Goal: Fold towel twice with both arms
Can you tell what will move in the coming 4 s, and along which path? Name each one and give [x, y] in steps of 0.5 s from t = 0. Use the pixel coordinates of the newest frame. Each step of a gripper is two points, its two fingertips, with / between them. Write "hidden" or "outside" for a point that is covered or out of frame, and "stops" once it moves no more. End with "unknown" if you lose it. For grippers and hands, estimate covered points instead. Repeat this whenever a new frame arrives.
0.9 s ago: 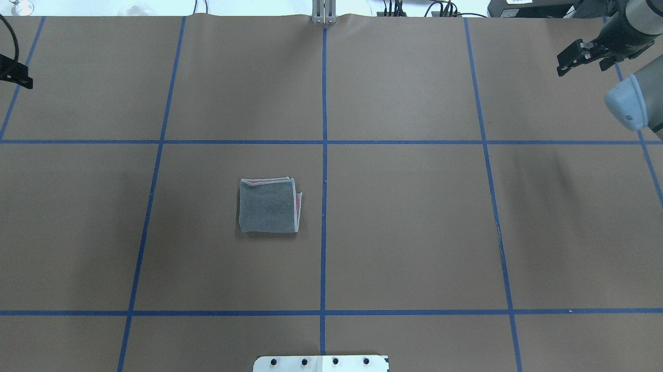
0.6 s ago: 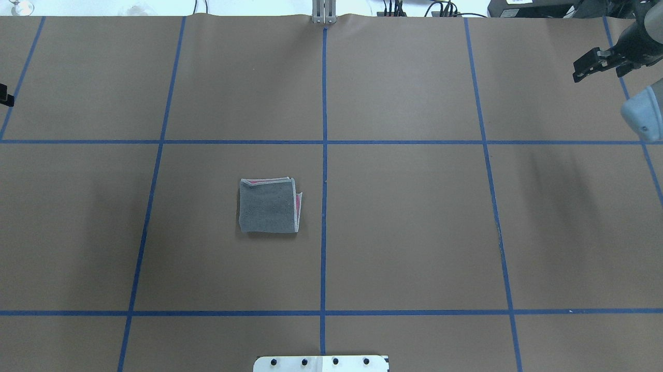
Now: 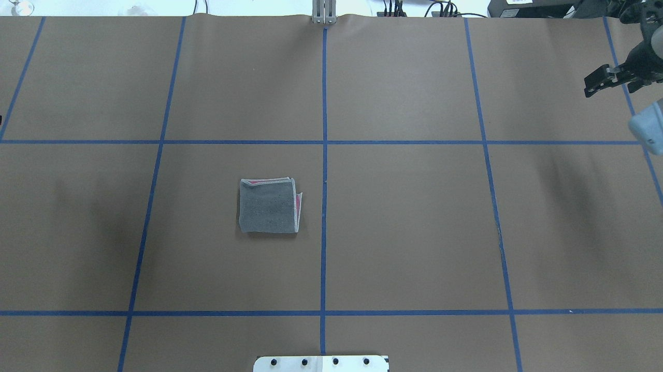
robot's right gripper: [589, 93]/[629, 89] [642, 80]/outside outside outside outside outside outside stops

